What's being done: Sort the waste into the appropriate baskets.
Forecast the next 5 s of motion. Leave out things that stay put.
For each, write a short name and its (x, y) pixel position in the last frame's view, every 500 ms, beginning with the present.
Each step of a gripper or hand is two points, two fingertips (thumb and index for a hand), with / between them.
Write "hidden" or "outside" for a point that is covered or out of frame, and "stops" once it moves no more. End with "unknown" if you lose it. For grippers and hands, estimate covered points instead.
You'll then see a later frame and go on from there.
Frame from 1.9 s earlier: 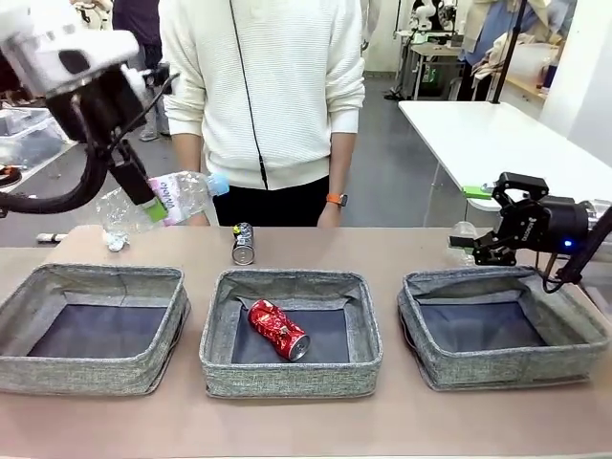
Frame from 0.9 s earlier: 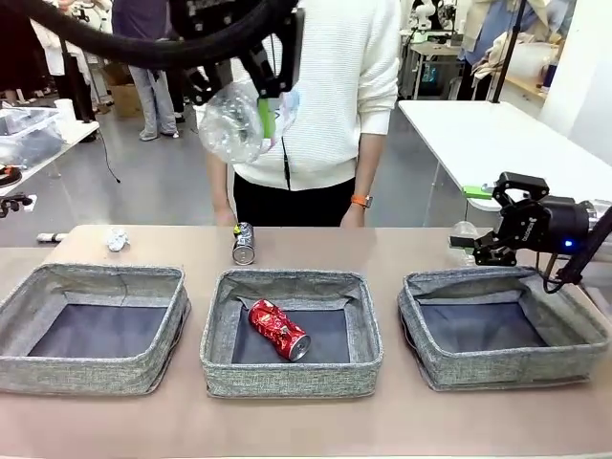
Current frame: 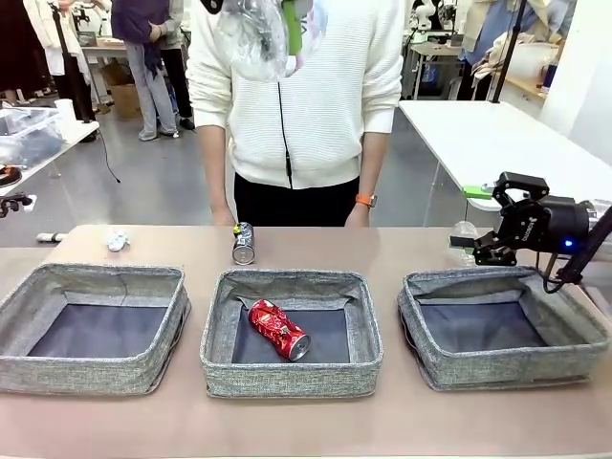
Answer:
clear plastic bottle with blue cap: (269, 36) (269, 36) (269, 36) (269, 36) (269, 36) (254, 44) (170, 105) (50, 255) (30, 265) (43, 264) (97, 299)
hand on the left: (233, 231)/(227, 242) (235, 231)/(229, 242) (236, 214)/(237, 223) (222, 201)/(220, 213) (163, 204)/(129, 234) (163, 206)/(129, 238) (163, 206)/(129, 236) (161, 206)/(128, 237) (163, 206)/(132, 236) (160, 206)/(128, 237) (166, 205)/(136, 235)
hand on the right: (345, 233)/(352, 244) (348, 233)/(355, 244) (350, 232)/(356, 243) (352, 231)/(358, 241) (356, 228)/(362, 239) stops
robot's left gripper: (297, 48)/(274, 53) (298, 49)/(275, 53) (298, 49)/(275, 53) (298, 49)/(275, 53) (298, 49)/(275, 53) (298, 50)/(275, 54) (174, 128)/(156, 131) (38, 286)/(22, 291) (46, 263)/(31, 270) (63, 265)/(40, 276) (71, 262)/(36, 279)

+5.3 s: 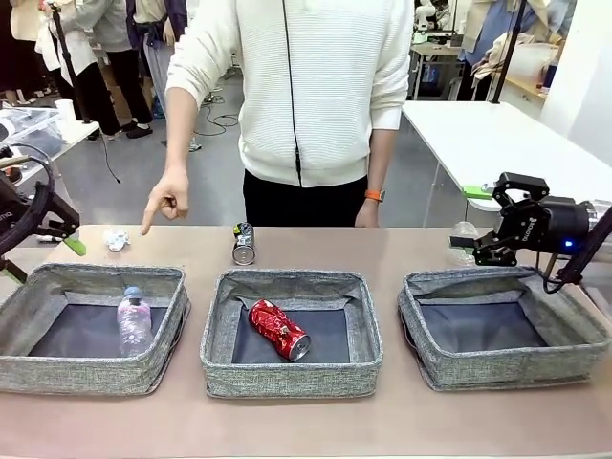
clear plastic bottle with blue cap: (135, 324) (149, 317) (141, 321) (130, 325) (138, 323) stops
hand on the left: (171, 205)/(143, 233) (206, 197)/(192, 212) (238, 220)/(232, 229) (219, 227)/(212, 236) (224, 227)/(216, 236) (232, 227)/(225, 237) (241, 225)/(234, 235) stops
hand on the right: (357, 229)/(363, 239) (363, 230)/(369, 241) (353, 228)/(360, 238) (338, 227)/(344, 237) (338, 226)/(345, 236) (343, 226)/(348, 236) (353, 216)/(350, 226) (375, 208)/(385, 221) (396, 199)/(420, 216) (409, 194)/(441, 214) (408, 195)/(440, 214)
robot's left gripper: (76, 256)/(25, 280) (95, 240)/(49, 272) (59, 172)/(73, 225) (22, 148)/(59, 208) stops
robot's right gripper: (449, 240)/(462, 192) (449, 240)/(462, 192) (449, 240)/(462, 192) (449, 240)/(462, 192) (449, 240)/(462, 192) (449, 240)/(462, 192) (449, 240)/(462, 192) (449, 240)/(462, 192) (449, 241)/(461, 193) (461, 231)/(437, 202) (506, 226)/(470, 207)

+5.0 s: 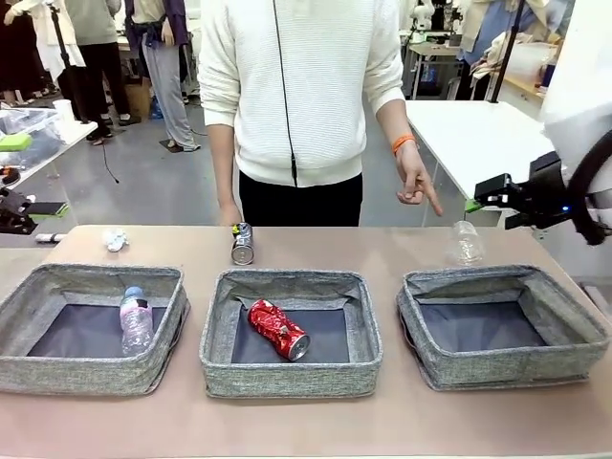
clear plastic cup: (466, 244) (466, 244) (466, 244) (466, 244) (466, 244) (469, 246) (480, 231) (491, 216) (491, 211) (472, 223) (455, 227)
hand on the left: (239, 225)/(233, 235) (242, 225)/(236, 235) (240, 225)/(235, 235) (242, 225)/(236, 235) (242, 225)/(236, 235) (242, 225)/(236, 235) (240, 226)/(234, 236) (238, 227)/(231, 237) (230, 228)/(222, 238) (217, 229)/(209, 239) (218, 229)/(211, 240)
hand on the right: (408, 195)/(440, 214) (413, 196)/(445, 215) (412, 196)/(444, 215) (413, 196)/(445, 215) (411, 196)/(442, 215) (411, 196)/(443, 215) (388, 207)/(410, 220) (364, 217)/(378, 225) (346, 224)/(354, 231) (337, 226)/(344, 236) (337, 227)/(344, 237)
robot's right gripper: (506, 226)/(470, 207) (507, 235)/(469, 220) (498, 225)/(461, 212) (492, 244)/(456, 233) (485, 256)/(449, 245) (476, 255)/(458, 249) (478, 256)/(462, 252) (495, 220)/(479, 213) (474, 230)/(459, 223) (475, 234)/(459, 228) (458, 238)/(441, 231)

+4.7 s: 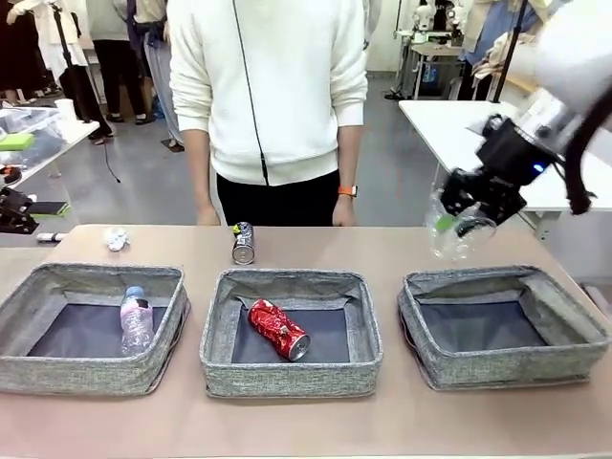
clear plastic cup: (457, 226) (454, 228) (454, 228) (447, 217) (382, 132) (326, 72) (327, 64) stops
hand on the left: (219, 229)/(211, 239) (218, 229)/(210, 240) (231, 229)/(225, 240) (241, 228)/(234, 238) (240, 227)/(234, 237) (242, 225)/(235, 236) (244, 225)/(237, 235) (245, 224)/(239, 234) (247, 222)/(241, 233) (201, 203)/(182, 223) (175, 200)/(147, 226)
hand on the right: (335, 228)/(341, 237) (338, 227)/(345, 237) (346, 230)/(353, 241) (351, 231)/(358, 242) stops
robot's right gripper: (460, 238)/(443, 232) (458, 238)/(441, 231) (457, 237)/(439, 231) (447, 226)/(426, 220) (395, 138)/(364, 135) (337, 82)/(302, 84) (339, 75)/(305, 79) stops

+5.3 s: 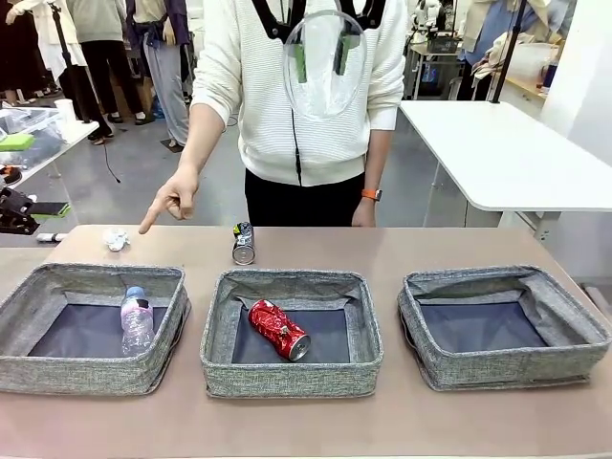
clear plastic cup: (325, 65) (207, 142) (133, 254) (119, 275) (84, 302) (63, 334) (32, 339) stops
hand on the left: (173, 206)/(142, 232) (172, 205)/(141, 231) (173, 206)/(142, 231) (173, 206)/(142, 231) outside outside outside (230, 229)/(224, 239) (224, 229)/(218, 239) (227, 229)/(220, 238) (235, 227)/(228, 237)
robot's left gripper: (26, 148)/(61, 208) outside outside outside outside outside outside outside outside outside outside/(4, 262)
robot's right gripper: (338, 76)/(304, 79) (202, 117)/(171, 118) (153, 268)/(127, 279) (127, 265)/(100, 274) (100, 268)/(49, 283) (106, 266)/(54, 282) (117, 271)/(56, 278) (232, 327)/(178, 315) (245, 331)/(193, 313) (268, 256)/(257, 200) (274, 257)/(265, 200)

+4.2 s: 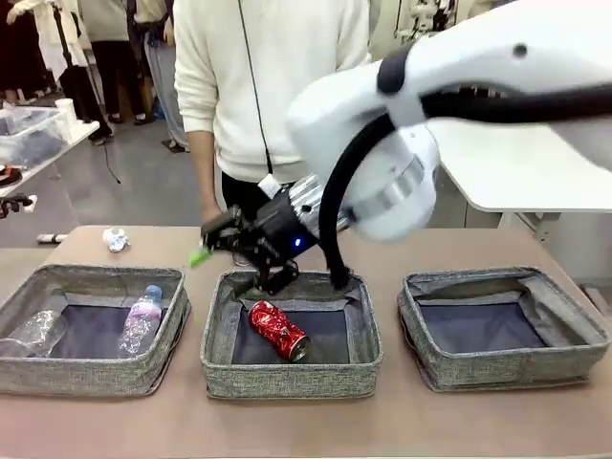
hand on the left: (222, 229)/(215, 239) (230, 228)/(223, 238) (238, 226)/(231, 237) (247, 225)/(239, 235) (254, 224)/(245, 234) (254, 224)/(246, 234) (254, 225)/(246, 235) (254, 225)/(245, 235) (251, 225)/(243, 235) (240, 221)/(232, 231) (195, 203)/(185, 209)
robot's left gripper: outside outside outside/(4, 267) outside/(4, 266) (26, 203)/(35, 260) (51, 170)/(60, 223) (76, 154)/(86, 205) (92, 177)/(100, 229) (86, 165)/(94, 216) stops
robot's right gripper: (232, 294)/(191, 259) (274, 257)/(265, 200) (274, 257)/(265, 200) (274, 257)/(265, 200) (303, 262)/(303, 203) (382, 246)/(376, 198) (474, 249)/(490, 192) (525, 258)/(544, 200) (518, 261)/(535, 203) stops

